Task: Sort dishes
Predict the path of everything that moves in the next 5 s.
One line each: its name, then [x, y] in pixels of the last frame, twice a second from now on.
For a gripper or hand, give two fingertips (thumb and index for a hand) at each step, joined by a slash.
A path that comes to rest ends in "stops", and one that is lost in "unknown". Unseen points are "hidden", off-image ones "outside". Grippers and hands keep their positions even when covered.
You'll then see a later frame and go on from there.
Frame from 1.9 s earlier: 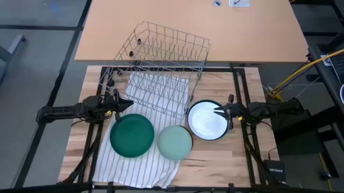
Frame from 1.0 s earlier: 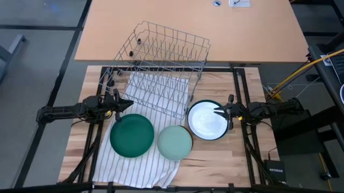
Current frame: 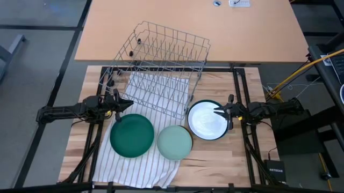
robot's left gripper: [134, 102]/[134, 103] [134, 102]/[134, 103] [134, 102]/[134, 103] [134, 102]/[134, 103] [134, 102]/[134, 103] [128, 110]/[127, 111] [132, 124]/[131, 125] [134, 148]/[133, 149] [129, 156]/[127, 160] [123, 153]/[121, 159] [123, 152]/[120, 158]

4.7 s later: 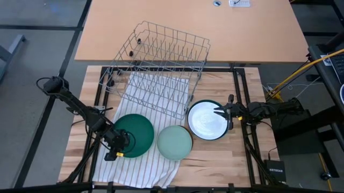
robot's left gripper: [124, 150]/[122, 156] [123, 152]/[120, 158] [123, 153]/[121, 156] [122, 158]/[122, 158] [125, 160]/[125, 160] [128, 160]/[128, 160] stops
robot's right gripper: [214, 112]/[214, 110] [214, 112]/[214, 110] [214, 112]/[214, 110] [214, 112]/[214, 110] [214, 113]/[214, 111] [217, 108]/[216, 107] [208, 117]/[207, 115] [186, 129]/[185, 127] [162, 139]/[161, 134] [157, 150]/[153, 143] [154, 149]/[151, 143]

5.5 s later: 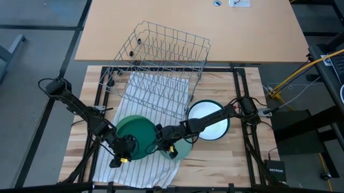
dark green plate: [136, 139] [137, 139] [140, 140] [139, 139] [139, 139] [140, 139] [143, 140] [148, 128] [151, 100] [154, 68] [169, 74]
robot's left gripper: [131, 160]/[131, 160] [132, 161]/[132, 161] [132, 160]/[131, 161] [134, 157]/[132, 162] [134, 158]/[133, 159] [133, 158]/[133, 158] [134, 156]/[134, 156] [135, 140]/[135, 140] [138, 115]/[138, 115] [146, 83]/[146, 83] [163, 77]/[163, 77]
robot's right gripper: [155, 150]/[152, 144] [155, 150]/[153, 146] [155, 152]/[155, 151] [150, 151]/[149, 151] [149, 151]/[148, 149] [148, 151]/[147, 147] [154, 137]/[153, 133] [170, 118]/[169, 113] [191, 97]/[192, 92] [204, 89]/[205, 84] [212, 86]/[213, 82]

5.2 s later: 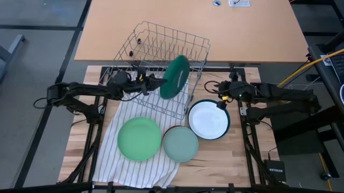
dark green plate: [175, 77] [172, 65] [186, 50] [190, 44] [188, 46] [187, 48] [185, 49] stops
human hand: outside outside outside outside outside outside outside [168, 183]/[161, 177] [166, 181]/[157, 173] [158, 175]/[150, 167] [142, 176]/[137, 165]
robot's left gripper: [167, 80]/[167, 80] [163, 71]/[163, 71] [180, 52]/[180, 52] [185, 44]/[185, 44] [185, 45]/[185, 45] [183, 46]/[183, 46] [182, 47]/[183, 47] [179, 45]/[181, 45] [177, 45]/[179, 45] [173, 42]/[175, 42] [168, 42]/[169, 41]

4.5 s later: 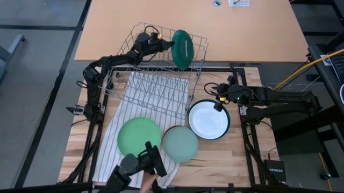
human hand: [158, 175]/[150, 167] [142, 176]/[137, 165] outside outside outside outside outside outside outside outside outside
robot's left gripper: [173, 42]/[175, 42] [168, 42]/[169, 41] [167, 51]/[165, 52] [160, 80]/[157, 82] [138, 115]/[138, 118] [133, 148]/[133, 151] [135, 152]/[133, 160] [138, 156]/[136, 164] [142, 154]/[143, 163] [142, 153]/[143, 161] [142, 155]/[143, 158]
robot's right gripper: [211, 91]/[212, 88] [211, 91]/[212, 88] [207, 101]/[208, 98] [205, 109]/[205, 106] [204, 117]/[205, 115] [203, 127]/[203, 124] [200, 135]/[200, 131] stops

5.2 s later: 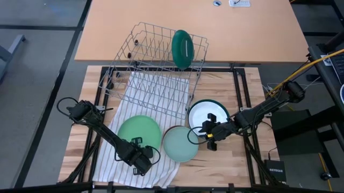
light green plate: [139, 137] [141, 138] [148, 131] [152, 99] [156, 67] [159, 34] [167, 32] [170, 36] [173, 39] [173, 42] [174, 44]
human hand: outside outside outside outside outside [120, 186]/[114, 176] [131, 175]/[125, 165] [138, 176]/[133, 166] [142, 179]/[137, 169] [149, 175]/[141, 166] [153, 171]/[144, 164]
robot's left gripper: [143, 157]/[143, 157] [141, 157]/[141, 157] [143, 153]/[143, 153] [145, 124]/[145, 124] [148, 67]/[148, 67] [156, 30]/[156, 30] [163, 29]/[163, 29] [168, 33]/[168, 33] [170, 35]/[170, 35] [172, 40]/[172, 40] [173, 43]/[173, 43]
robot's right gripper: [198, 136]/[199, 132] [196, 136]/[196, 133] [196, 132]/[196, 128] [206, 114]/[207, 110] [212, 98]/[214, 94] [214, 85]/[216, 82] [215, 82]/[217, 80] [214, 84]/[216, 81] [214, 84]/[216, 81] stops

